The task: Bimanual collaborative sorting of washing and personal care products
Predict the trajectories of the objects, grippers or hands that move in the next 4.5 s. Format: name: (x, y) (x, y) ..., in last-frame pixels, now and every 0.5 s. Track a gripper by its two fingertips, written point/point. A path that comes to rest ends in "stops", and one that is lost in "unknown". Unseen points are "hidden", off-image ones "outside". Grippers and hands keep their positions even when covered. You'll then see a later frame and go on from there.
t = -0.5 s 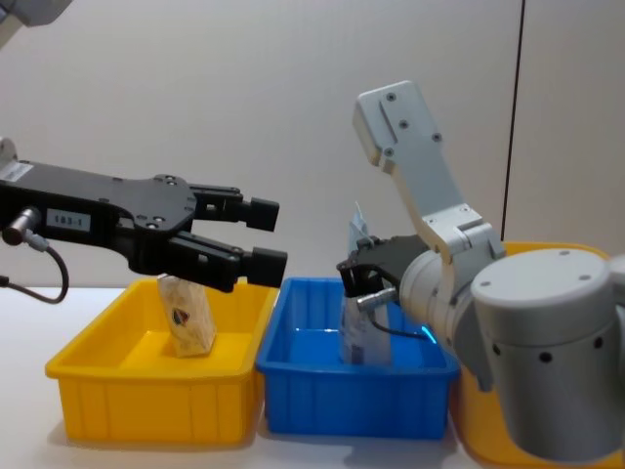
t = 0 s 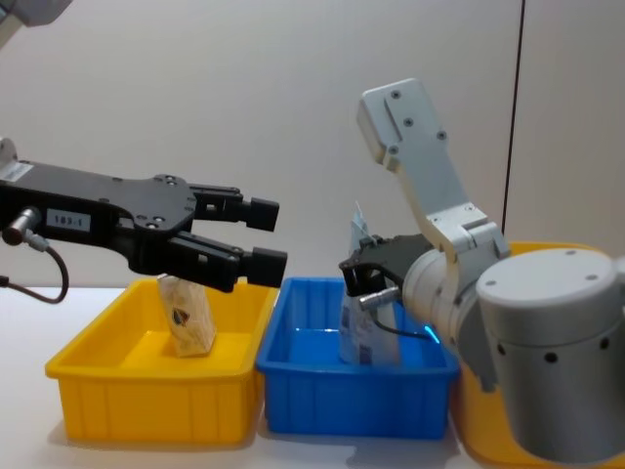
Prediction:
white and light blue tube: (376, 306) (370, 277) (364, 248) (357, 219) (410, 205) (462, 191) (508, 202) (584, 319) (603, 365) (592, 375)
right gripper: (355, 266)/(369, 254) (353, 230)/(367, 219) (351, 195)/(365, 184) (349, 159)/(363, 149) (406, 144)/(420, 134) (463, 128)/(476, 119) (510, 142)/(522, 131) (538, 175)/(563, 159) (531, 172)/(596, 157) (505, 157)/(598, 139)

